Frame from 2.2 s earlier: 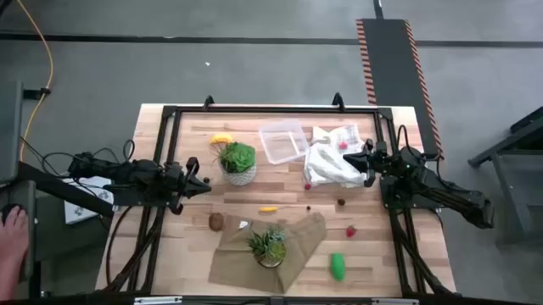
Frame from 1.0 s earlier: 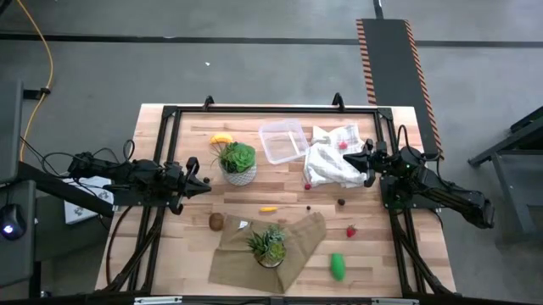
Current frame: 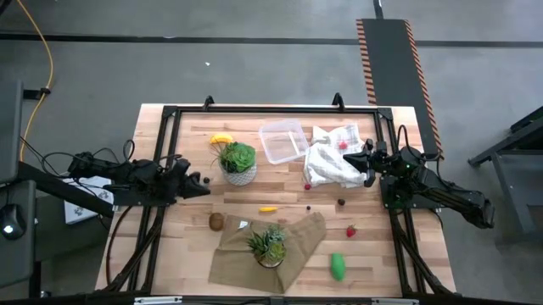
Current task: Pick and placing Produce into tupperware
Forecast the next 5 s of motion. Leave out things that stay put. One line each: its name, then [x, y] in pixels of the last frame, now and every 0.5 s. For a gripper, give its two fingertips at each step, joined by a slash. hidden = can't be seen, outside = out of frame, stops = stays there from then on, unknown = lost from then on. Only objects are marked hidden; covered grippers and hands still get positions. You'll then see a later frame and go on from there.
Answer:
robot's left gripper: [210, 193]/[210, 193] [209, 191]/[209, 191] [210, 191]/[210, 191] [210, 191]/[210, 191] [212, 183]/[212, 183] [169, 151]/[169, 151] [154, 99]/[154, 99] [155, 82]/[155, 82] [190, 104]/[190, 104] [193, 75]/[193, 75] [193, 80]/[193, 80]
robot's right gripper: [342, 157]/[342, 157] [342, 156]/[342, 156] [342, 153]/[342, 153] [356, 135]/[356, 135] [400, 110]/[400, 110] [350, 97]/[350, 97] [345, 82]/[345, 82] [334, 84]/[334, 84] [322, 86]/[322, 86] [322, 79]/[322, 79] [320, 84]/[320, 84]

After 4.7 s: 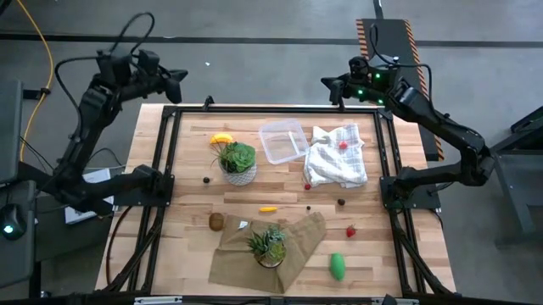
robot's left gripper: [188, 72]/[188, 72] [198, 88]/[198, 88] [203, 103]/[206, 110] [207, 110]/[209, 117] [212, 115]/[213, 122] [211, 120]/[214, 126] [212, 128]/[213, 134] [216, 121]/[218, 132] [218, 124]/[220, 134] [218, 129]/[220, 139] [221, 133]/[222, 143]
robot's right gripper: [321, 81]/[321, 81] [320, 85]/[320, 85] [320, 87]/[320, 87] [321, 94]/[321, 94] [323, 102]/[323, 102] [326, 104]/[329, 102] [328, 100]/[332, 98] [327, 99]/[331, 97] [330, 94]/[334, 92] stops

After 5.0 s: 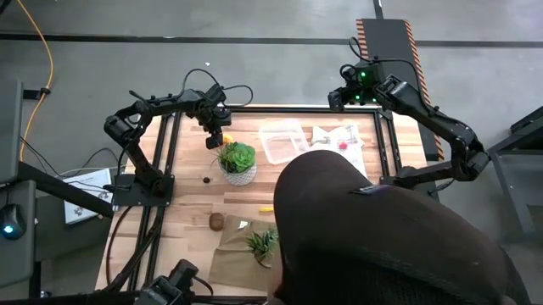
yellow toy banana bunch: [221, 139] [221, 139] [221, 139] [222, 139] [222, 139] [223, 137] [227, 130] [231, 119] [234, 103] [241, 93] [240, 101]
robot's left gripper: [221, 133]/[222, 143] [221, 135]/[222, 145] [221, 137]/[222, 143] [222, 137]/[222, 143] [221, 137]/[222, 143] [222, 136]/[223, 141] [226, 128]/[228, 133] [229, 117]/[231, 122] [232, 101]/[234, 106] [240, 91]/[241, 97] [240, 98]/[241, 102]

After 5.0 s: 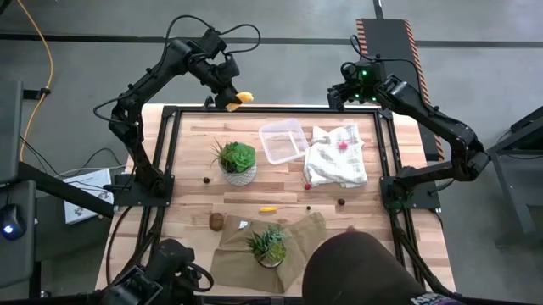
yellow toy banana bunch: [240, 101] [243, 103] [245, 104] [248, 94] [260, 91] [276, 103] [283, 117] [285, 124] [284, 128] [283, 131] [285, 137]
robot's left gripper: [240, 98]/[241, 102] [245, 101]/[245, 105] [248, 103]/[246, 106] [248, 94]/[248, 98] [260, 84]/[260, 90] [278, 100]/[278, 107] [284, 114]/[284, 120] [287, 123]/[287, 129] [285, 128]/[284, 134] stops
robot's right gripper: [328, 90]/[332, 88] [328, 90]/[332, 88] [328, 90]/[332, 88] [328, 90]/[332, 88] [326, 84]/[329, 82] [321, 77]/[325, 75] [326, 73]/[329, 71] [328, 74]/[331, 72] stops

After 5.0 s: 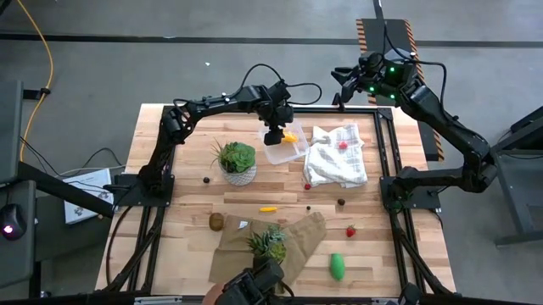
robot's left gripper: [285, 127]/[284, 136] [285, 128]/[284, 136] [280, 114]/[281, 120] [277, 110]/[277, 113] [270, 110]/[270, 111] [256, 111]/[256, 111] [239, 131]/[239, 131] [216, 152]/[216, 152] [193, 175]/[193, 175] [195, 180]/[195, 180] [197, 182]/[197, 182]
robot's right gripper: [332, 73]/[335, 70] [332, 75]/[335, 72] [341, 73]/[344, 70] [343, 83]/[346, 80] [344, 93]/[347, 90] [348, 106]/[350, 105] [336, 129]/[339, 128] [331, 154]/[333, 153] [320, 182]/[323, 180] [321, 185]/[324, 183] [321, 189]/[324, 186]

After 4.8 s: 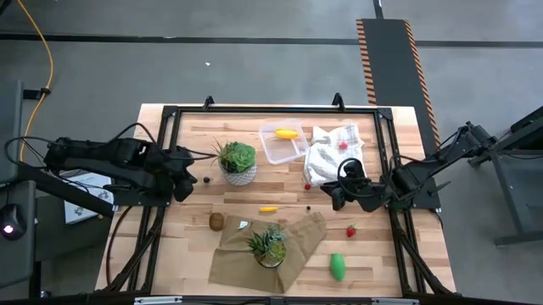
robot's left gripper: [197, 181]/[197, 181] [200, 191]/[200, 191] [198, 202]/[198, 202] [200, 198]/[200, 198] [204, 194]/[207, 195] [199, 187]/[205, 190] [201, 190]/[207, 194] [200, 189]/[206, 192] [200, 181]/[207, 184] stops
robot's right gripper: [321, 187]/[323, 185] [323, 190]/[326, 188] [331, 185]/[334, 183] [336, 180]/[338, 178] [335, 181]/[338, 178] [338, 174]/[341, 171] [341, 179]/[343, 176] [341, 179]/[343, 176] [340, 178]/[343, 175] [340, 178]/[342, 175] [346, 179]/[349, 175]

